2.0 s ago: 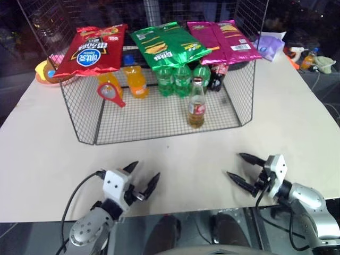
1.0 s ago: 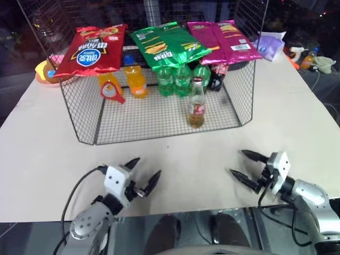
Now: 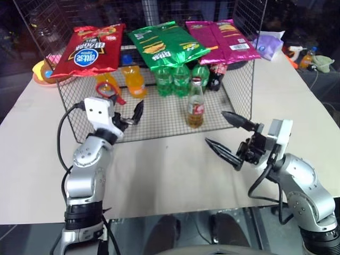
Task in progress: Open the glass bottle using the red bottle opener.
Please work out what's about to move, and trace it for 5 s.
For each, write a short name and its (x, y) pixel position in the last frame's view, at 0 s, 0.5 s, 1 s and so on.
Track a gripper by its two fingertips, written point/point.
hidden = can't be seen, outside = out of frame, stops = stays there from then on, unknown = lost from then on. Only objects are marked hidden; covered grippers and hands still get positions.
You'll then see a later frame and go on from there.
red bottle opener: (110, 92) (111, 92) (109, 91) (110, 91) (110, 91) (110, 92) (108, 90) (102, 88) (98, 89) (93, 89) (88, 88)
left gripper: (117, 94)/(143, 100) (109, 96)/(138, 99) (96, 92)/(125, 94) (93, 88)/(122, 88) (95, 84)/(123, 86) (99, 81)/(126, 81) (105, 79)/(115, 79) (100, 76)/(106, 75) (95, 77)/(101, 77) (86, 74)/(91, 74) (78, 72)/(81, 73)

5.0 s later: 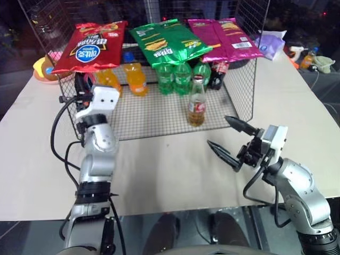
red bottle opener: (88, 88) (103, 93) (144, 105) (176, 118) (192, 125) (193, 127) (193, 128) (193, 129) stops
left gripper: (78, 72)/(81, 73) (97, 78)/(101, 80) (153, 92)/(156, 94) (194, 108)/(197, 111) (213, 119)/(215, 122) (215, 122)/(217, 125) (214, 124)/(217, 126) stops
right gripper: (207, 140)/(224, 116) (205, 143)/(222, 120) (203, 149)/(216, 127) (193, 155)/(205, 133) (184, 155)/(194, 137) (183, 154)/(192, 139) (183, 153)/(191, 140) (184, 152)/(190, 142) (185, 153)/(191, 142) (185, 156)/(193, 140) (188, 154)/(193, 143)

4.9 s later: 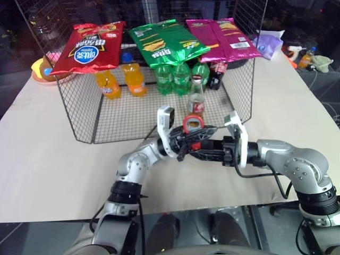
red bottle opener: (194, 131) (194, 132) (193, 132) (194, 133) (196, 135) (232, 122) (248, 106) (249, 105) (249, 105) (248, 105) (245, 105)
glass bottle with amber drink: (197, 105) (197, 105) (197, 105) (197, 105) (197, 105) (197, 105) (197, 105) (197, 105) (195, 105) (188, 110) (183, 121)
red metal bottle cap: (197, 79) (197, 79) (197, 79) (197, 79) (197, 79) (197, 79) (197, 79) (197, 79) (195, 80) (186, 84) (181, 97)
left gripper: (215, 126)/(218, 129) (215, 127)/(217, 130) (214, 127)/(217, 130) (214, 127)/(217, 131) (212, 124)/(215, 134) (193, 119)/(201, 133) (186, 93)/(205, 106) (192, 90)/(212, 103) (191, 92)/(211, 102) (183, 97)/(204, 107) (177, 101)/(198, 114)
right gripper: (188, 153)/(192, 144) (189, 156)/(195, 140) (190, 152)/(193, 145) (191, 151)/(194, 146) (195, 152)/(196, 147) (228, 139)/(230, 135) (242, 120)/(245, 117) (242, 118)/(246, 115) (243, 118)/(246, 116) (241, 118)/(245, 116) (239, 118)/(243, 116)

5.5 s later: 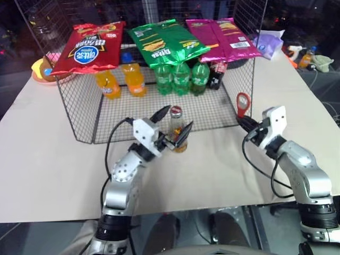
red bottle opener: (243, 105) (241, 106) (240, 106) (239, 106) (237, 106) (212, 105) (192, 108) (188, 110) (187, 109) (185, 98) (191, 92)
red metal bottle cap: (176, 110) (176, 110) (176, 110) (177, 110) (180, 109) (182, 108) (182, 109) (181, 110) (181, 110) (173, 117) (167, 154)
left gripper: (171, 105)/(193, 121) (172, 107)/(193, 123) (172, 110)/(192, 124) (173, 110)/(191, 123) (175, 110)/(188, 119) stops
right gripper: (236, 118)/(240, 115) (235, 118)/(239, 116) (234, 118)/(238, 116) (233, 118)/(237, 116) (232, 118)/(235, 115) (211, 115)/(215, 111) (196, 113)/(199, 107) (194, 111)/(195, 106) (195, 108)/(197, 103) (195, 91)/(197, 86) (200, 87)/(202, 80)

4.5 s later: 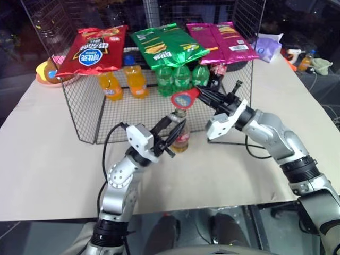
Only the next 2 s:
red bottle opener: (185, 98) (191, 92) (194, 88) (210, 97) (211, 135)
red metal bottle cap: (173, 117) (167, 154) (164, 161) stops
left gripper: (175, 112)/(186, 119) (175, 112)/(186, 119) (171, 112)/(190, 127) (164, 121)/(186, 139) (149, 136)/(171, 151)
right gripper: (195, 91)/(197, 86) (200, 87)/(202, 80) (203, 86)/(205, 78) (215, 101)/(218, 96) (214, 148)/(217, 142)

